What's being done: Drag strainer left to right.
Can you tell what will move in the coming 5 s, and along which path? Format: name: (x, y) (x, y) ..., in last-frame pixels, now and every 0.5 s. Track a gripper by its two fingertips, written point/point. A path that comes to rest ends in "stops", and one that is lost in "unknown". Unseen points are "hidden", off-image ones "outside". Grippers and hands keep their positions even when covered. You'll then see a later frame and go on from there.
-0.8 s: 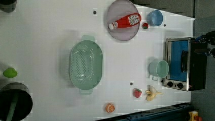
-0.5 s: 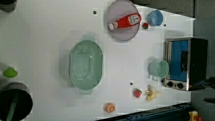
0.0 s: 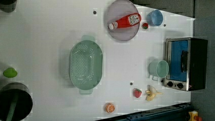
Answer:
green oval strainer: (86, 65) (86, 65) (86, 65) (86, 65) (88, 66) (91, 67) (100, 65) (118, 67) (127, 64) (135, 64) (141, 65)
black robot gripper: outside (128, 69)/(142, 81) (109, 64)/(120, 79) (94, 59)/(100, 75) (93, 58)/(97, 75) (95, 60)/(98, 75) (105, 58)/(107, 73) (118, 62)/(119, 76) (129, 57)/(129, 71) (137, 59)/(137, 72) (143, 59)/(144, 72)

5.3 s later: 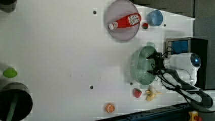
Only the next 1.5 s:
black robot gripper: (146, 58)/(147, 71) (150, 59)/(154, 72) (175, 61)/(180, 74) (200, 63)/(205, 77)

